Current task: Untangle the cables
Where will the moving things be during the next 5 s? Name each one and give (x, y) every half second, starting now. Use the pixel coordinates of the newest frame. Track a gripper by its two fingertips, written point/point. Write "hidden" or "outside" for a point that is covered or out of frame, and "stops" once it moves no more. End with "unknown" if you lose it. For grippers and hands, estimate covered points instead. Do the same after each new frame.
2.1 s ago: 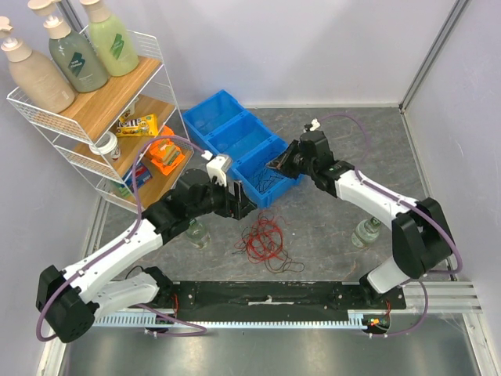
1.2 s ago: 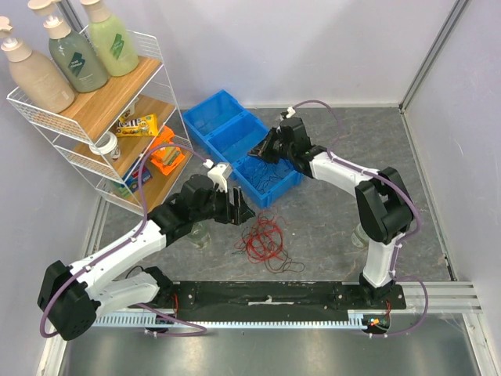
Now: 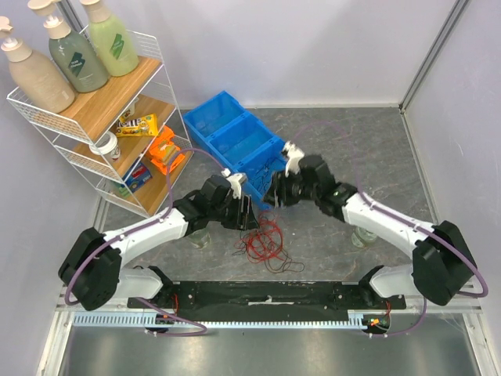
black cable: (258, 240) (258, 240) (257, 226) (253, 194) (240, 157) (243, 145) (262, 153) (281, 162) (301, 153) (320, 143) (328, 139)
thick red cable: (264, 240) (264, 240) (266, 235) (271, 225) (263, 231) (245, 232) (255, 241) (268, 241) (285, 226) (303, 211) (308, 205)
thin red cable: (265, 236) (265, 236) (268, 232) (274, 225) (264, 228) (249, 228) (256, 236) (268, 236) (286, 224) (304, 211) (309, 207)
dark brown cable: (282, 261) (282, 261) (284, 257) (290, 248) (296, 245) (290, 245) (289, 246) (292, 247) (302, 240) (313, 234) (316, 233)
robot's left gripper: (247, 224)/(258, 226) (254, 235)/(262, 237) (259, 228)/(259, 228) (228, 157)/(228, 157) (213, 116)/(213, 116) (236, 107)/(236, 107) (248, 111)/(248, 111) (295, 108)/(309, 116) (260, 148)/(283, 161) (260, 182)/(270, 193) (280, 189)/(291, 203)
robot's right gripper: (262, 201)/(273, 197) (262, 243)/(268, 239) (276, 237)/(276, 237) (296, 232)/(296, 232) (305, 224)/(310, 224) (269, 194)/(286, 180) (243, 189)/(248, 176) (268, 197)/(268, 197) (298, 170)/(298, 170) (311, 148)/(311, 148) (308, 149)/(308, 149)

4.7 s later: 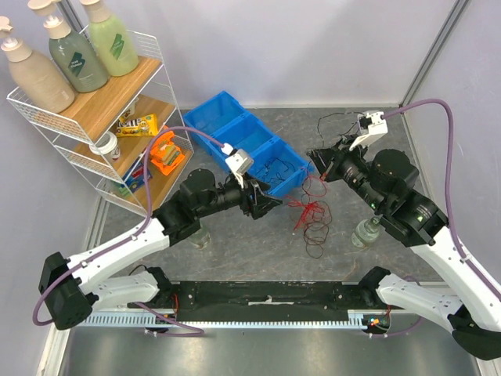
black cable: (327, 140) (329, 138) (332, 135) (369, 93) (377, 68) (338, 76) (303, 113) (292, 153) (296, 190) (288, 205) (254, 179)
thick red cable: (309, 205) (308, 206) (306, 206) (293, 222) (282, 227) (276, 229) (276, 229) (272, 231) (266, 233) stops
thin red cable: (311, 207) (308, 208) (306, 208) (299, 214) (290, 220) (285, 223) stops
robot's left gripper: (271, 187)/(282, 200) (280, 197)/(293, 210) (292, 214)/(299, 221) (277, 239)/(277, 239) (261, 242)/(261, 242) (254, 239)/(254, 239) (253, 236)/(253, 237) (247, 226)/(263, 238) (250, 171)/(270, 182) (252, 172)/(263, 175) (245, 163)/(245, 163)
robot's right gripper: (309, 149)/(309, 149) (308, 148)/(308, 148) (307, 144)/(307, 144) (347, 86)/(347, 86) (410, 33)/(410, 33) (288, 88)/(288, 88) (274, 102)/(274, 102) (273, 140)/(273, 140) (263, 197)/(263, 197) (260, 204)/(260, 204) (264, 208)/(271, 202)

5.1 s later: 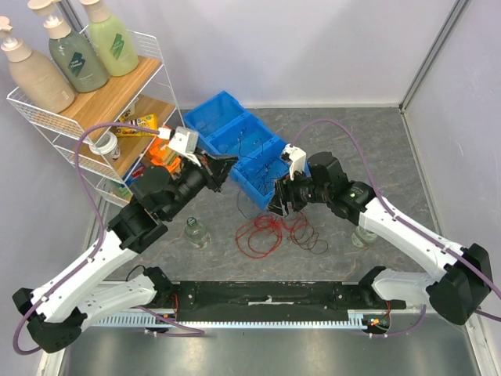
black cable: (247, 174) (246, 166) (247, 163) (248, 162) (259, 149) (267, 134) (266, 114) (271, 154) (265, 165) (267, 170) (272, 171)
robot's left gripper: (237, 156)/(237, 156) (237, 157)/(237, 157) (241, 158)/(241, 158) (241, 162)/(241, 162) (250, 169)/(253, 168) (221, 177)/(236, 174) (221, 183)/(238, 181) (225, 187)/(242, 185) (228, 190)/(246, 188) (228, 196)/(245, 194) (238, 212)/(254, 212)
robot's right gripper: (266, 208)/(279, 199) (259, 186)/(272, 174) (246, 176)/(254, 169) (251, 166)/(251, 166) (262, 158)/(262, 158) (272, 124)/(272, 124) (273, 105)/(273, 105) (278, 157)/(278, 157) (277, 171)/(277, 171) (274, 174)/(275, 174) (284, 180)/(297, 174)

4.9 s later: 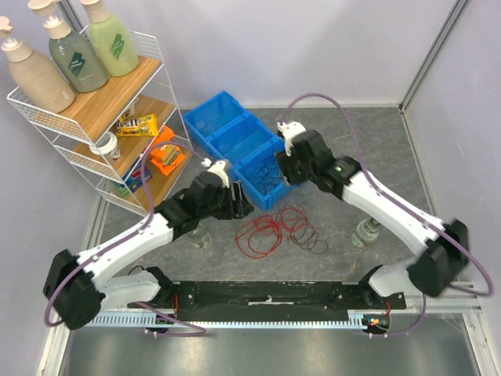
thick red cable: (266, 233) (266, 233) (265, 234) (259, 218) (233, 186) (239, 191) (245, 193) (235, 187) (206, 184) (238, 170) (257, 182)
thin red cable: (283, 223) (283, 223) (281, 224) (276, 217) (242, 194) (244, 200) (249, 204) (286, 218) (278, 226) stops
dark brown cable: (308, 237) (308, 237) (308, 238) (303, 234) (275, 236) (248, 241) (248, 241) (258, 239) (259, 245) stops
robot's left gripper: (237, 209)/(252, 209) (245, 220)/(263, 227) (250, 224)/(257, 227) (251, 201)/(251, 201) (213, 163)/(213, 163) (232, 168)/(232, 168) (235, 171)/(235, 171) (205, 158)/(205, 158) (184, 148)/(184, 148) (223, 133)/(223, 133) (255, 159)/(255, 159)
robot's right gripper: (283, 176)/(295, 170) (291, 228)/(303, 225) (290, 229)/(298, 227) (303, 227)/(309, 226) (303, 222)/(315, 220) (269, 189)/(283, 174) (273, 196)/(273, 196) (323, 221)/(323, 221) (324, 217)/(324, 217) (303, 213)/(318, 211) (279, 170)/(298, 152)

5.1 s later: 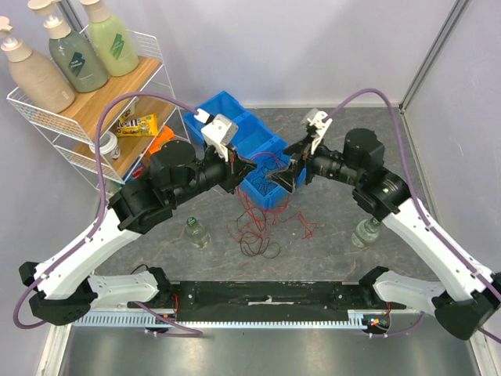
thick red cable: (261, 189) (257, 182) (253, 174) (249, 150) (245, 117) (241, 143) stops
thin red cable: (276, 226) (276, 226) (276, 226) (276, 226) (276, 226) (276, 226) (276, 226) (276, 226) (276, 226) (273, 209) (278, 177)
robot's left gripper: (256, 164)/(256, 164) (255, 156)/(255, 156) (244, 148)/(244, 148) (189, 157)/(214, 157) (182, 162)/(207, 164) (191, 168)/(215, 172) (210, 175)/(235, 180) (251, 200)/(269, 206) (264, 213)/(282, 218) (256, 190)/(275, 195) (254, 213)/(271, 214)
robot's right gripper: (267, 174)/(282, 152) (240, 201)/(250, 178) (246, 187)/(248, 185) (256, 144)/(256, 144) (239, 116)/(239, 116) (237, 141)/(237, 141) (237, 139)/(252, 141) (281, 191)/(300, 186) (296, 220)/(296, 220) (287, 163)/(287, 163) (294, 135)/(294, 135)

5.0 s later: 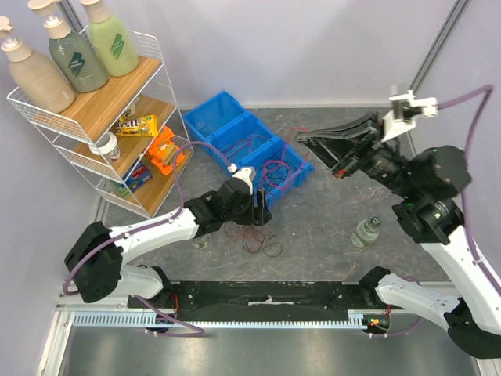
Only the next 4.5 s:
thin red cable: (278, 174) (296, 161) (336, 161) (374, 164) (355, 175) (329, 183) (314, 185) (298, 186) (276, 159) (246, 130)
dark brown cable: (261, 241) (265, 235) (265, 234) (265, 234) (269, 233) (270, 232) stops
robot's left gripper: (253, 215)/(270, 217) (246, 217)/(261, 219) (237, 207)/(257, 214) (233, 208)/(254, 214) (247, 202)/(265, 213) (254, 170)/(270, 188) (279, 173)/(290, 194) (292, 177)/(292, 177) (263, 132)/(263, 132) (247, 112)/(247, 112)
robot's right gripper: (299, 132)/(299, 132) (329, 124)/(329, 124) (378, 123)/(378, 123) (429, 118)/(429, 118) (429, 125)/(429, 125) (299, 148)/(299, 148) (281, 153)/(281, 153) (279, 153)/(279, 153) (312, 153)/(339, 147) (316, 168)/(344, 163)

